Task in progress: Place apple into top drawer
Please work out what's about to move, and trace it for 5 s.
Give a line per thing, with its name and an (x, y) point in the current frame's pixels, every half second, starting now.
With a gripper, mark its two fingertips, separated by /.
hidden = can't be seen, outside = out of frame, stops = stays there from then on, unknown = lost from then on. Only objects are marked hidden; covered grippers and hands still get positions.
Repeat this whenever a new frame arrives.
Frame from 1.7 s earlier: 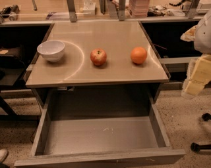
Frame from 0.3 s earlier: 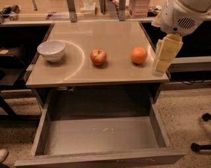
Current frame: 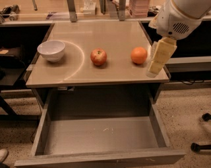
robot gripper with yellow fingers: (151, 75)/(150, 26) (130, 71)/(131, 26) (120, 70)/(122, 27) (112, 69)/(114, 30) (106, 67)/(109, 31) (106, 66)/(108, 31) (105, 65)/(109, 32) (103, 66)/(108, 34) (101, 68)/(106, 37) (100, 70)/(104, 40) (99, 72)/(103, 43)

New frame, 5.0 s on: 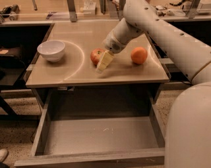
red apple: (99, 57) (98, 57) (98, 57) (99, 57) (100, 55) (104, 62) (108, 69) (110, 75) (112, 87) (112, 100) (111, 103)
robot gripper with yellow fingers: (99, 72)/(103, 43) (97, 68)/(101, 48) (97, 67)/(100, 51) (98, 66)/(101, 50) (100, 65)/(102, 48) (103, 73)/(106, 55) (106, 80)/(109, 62) (108, 87)/(111, 67) (109, 100)/(113, 79) (109, 114)/(113, 93) (108, 117)/(112, 96)

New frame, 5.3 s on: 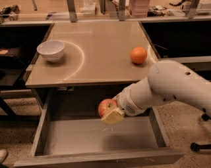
red apple: (108, 109) (103, 113) (102, 114) (101, 115) (100, 118) (99, 121) (99, 122) (99, 123) stops
robot gripper with yellow fingers: (105, 122)/(108, 102) (100, 125)/(104, 106) (99, 126)/(103, 107) (97, 127)/(102, 109) (96, 129)/(101, 112) (95, 131)/(100, 114) (95, 133)/(100, 116) (95, 134)/(100, 117) (95, 136)/(101, 115) (94, 138)/(102, 113) (93, 141)/(103, 111)

